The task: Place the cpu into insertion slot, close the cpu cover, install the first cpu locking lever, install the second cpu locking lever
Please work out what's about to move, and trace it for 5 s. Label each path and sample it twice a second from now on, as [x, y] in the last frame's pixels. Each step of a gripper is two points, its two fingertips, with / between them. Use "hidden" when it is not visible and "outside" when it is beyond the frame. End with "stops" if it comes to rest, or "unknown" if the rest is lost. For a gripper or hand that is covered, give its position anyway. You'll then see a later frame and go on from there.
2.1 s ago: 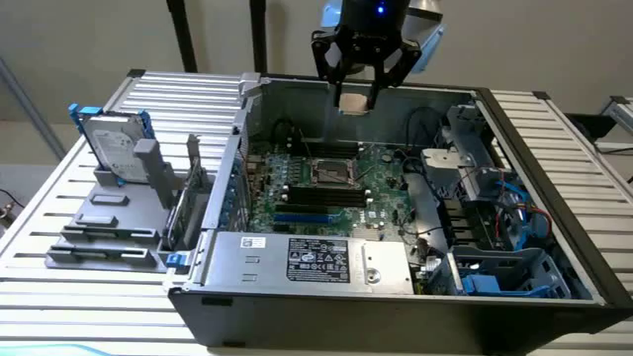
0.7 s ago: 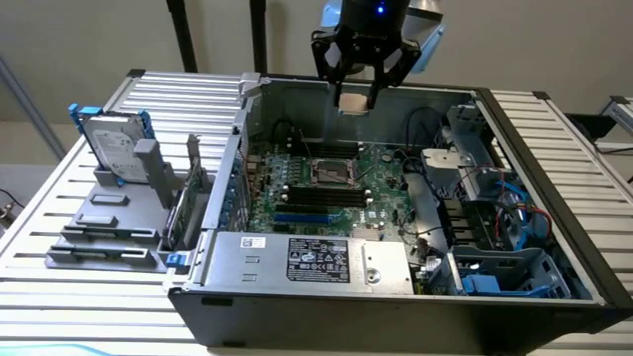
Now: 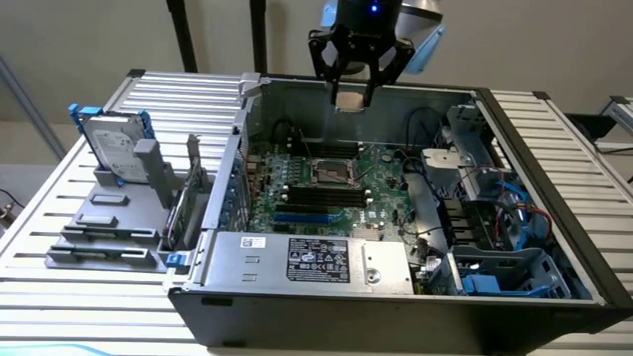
silver cpu chip: [349, 102] [346, 100] [344, 98] [343, 100] [342, 102] [340, 105] [338, 107] [336, 110] [334, 112] stops
gripper: [363, 103]/[334, 100] [359, 101]/[331, 98] [358, 100]/[330, 97] [357, 103]/[330, 99] [356, 105]/[329, 101] [354, 108]/[328, 102] [352, 111]/[327, 104] [350, 114]/[325, 106] [348, 117]/[324, 108] stops

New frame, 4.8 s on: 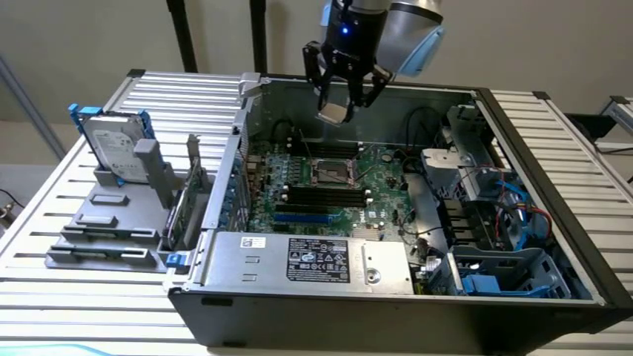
gripper: [346, 120]/[323, 109] [346, 120]/[324, 109] [346, 121]/[325, 109] [345, 121]/[326, 108] [345, 121]/[327, 108] [345, 122]/[329, 107] [344, 122]/[330, 107] [344, 122]/[332, 107] [343, 123]/[333, 107] stops

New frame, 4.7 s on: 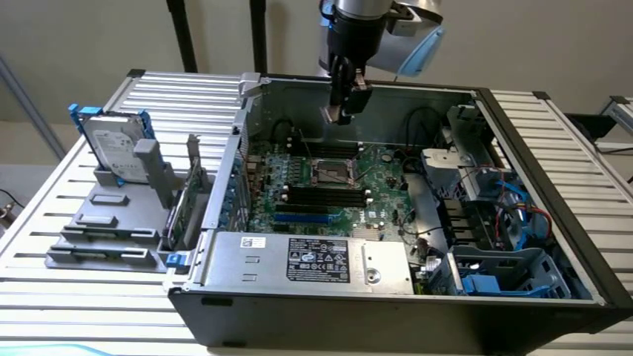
silver cpu chip: [334, 114] [335, 114] [337, 115] [339, 116] [341, 122] [342, 128] [341, 132] [340, 137] [339, 141] [337, 146] [336, 150]
gripper: [343, 123]/[336, 107] [343, 124]/[338, 107] [342, 124]/[339, 108] [344, 126]/[341, 110] [345, 131]/[342, 114] [345, 138]/[342, 120] [345, 143]/[342, 125] [344, 148]/[342, 131] [343, 152]/[340, 135] [342, 157]/[340, 140] [341, 161]/[339, 144]

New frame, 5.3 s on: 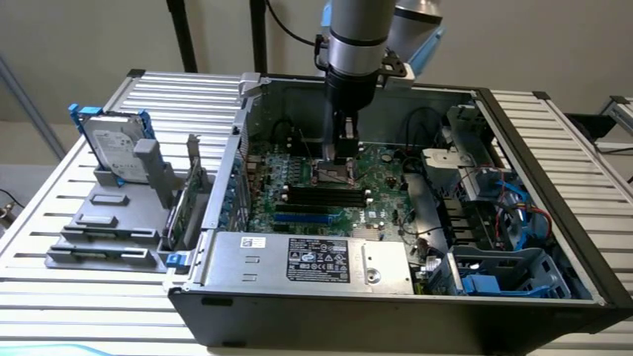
silver cpu chip: [335, 152] [335, 155] [334, 158] [333, 161] [333, 164] [333, 166] stops
gripper: [339, 164]/[337, 147] [338, 167]/[336, 150] [337, 169]/[336, 152] [337, 172]/[335, 155] [336, 175]/[335, 158] [336, 178]/[335, 161] [335, 180]/[334, 163] stops

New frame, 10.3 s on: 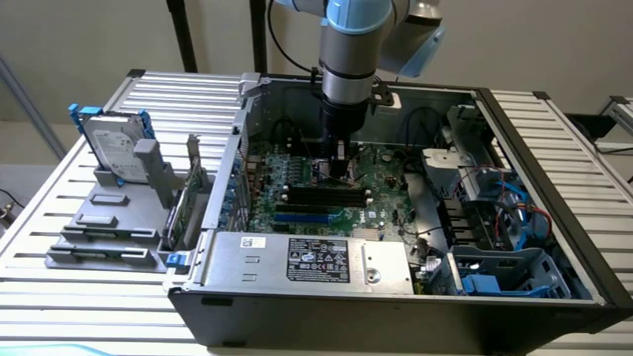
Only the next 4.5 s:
gripper: [333, 183]/[333, 167] [333, 183]/[333, 167] [333, 183]/[333, 167] [333, 184]/[333, 165] [334, 182]/[333, 163] [334, 176]/[333, 157] [330, 171]/[330, 157] [321, 167]/[321, 161] [312, 164]/[312, 164] [311, 164]/[311, 164]

